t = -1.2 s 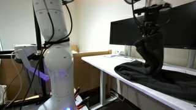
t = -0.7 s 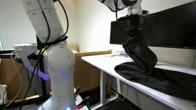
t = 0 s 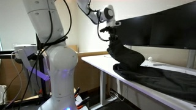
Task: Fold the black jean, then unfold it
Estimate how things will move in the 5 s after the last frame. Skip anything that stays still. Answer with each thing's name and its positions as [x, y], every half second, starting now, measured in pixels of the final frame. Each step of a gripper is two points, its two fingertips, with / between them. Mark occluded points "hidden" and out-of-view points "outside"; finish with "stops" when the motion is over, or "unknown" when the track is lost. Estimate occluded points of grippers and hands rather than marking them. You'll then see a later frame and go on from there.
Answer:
gripper: [115, 46]/[115, 46] [107, 46]/[107, 47] [103, 46]/[103, 46] [102, 46]/[101, 46] [100, 49]/[100, 49] [99, 52]/[99, 52] [98, 53]/[98, 53] [98, 53]/[97, 53] [99, 51]/[95, 52] [100, 46]/[96, 47] [101, 40]/[97, 41]

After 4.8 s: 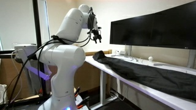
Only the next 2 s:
gripper: [101, 43]/[97, 43] [103, 37]/[99, 38] [109, 32]/[104, 34] [115, 31]/[109, 33] [118, 36]/[111, 37]

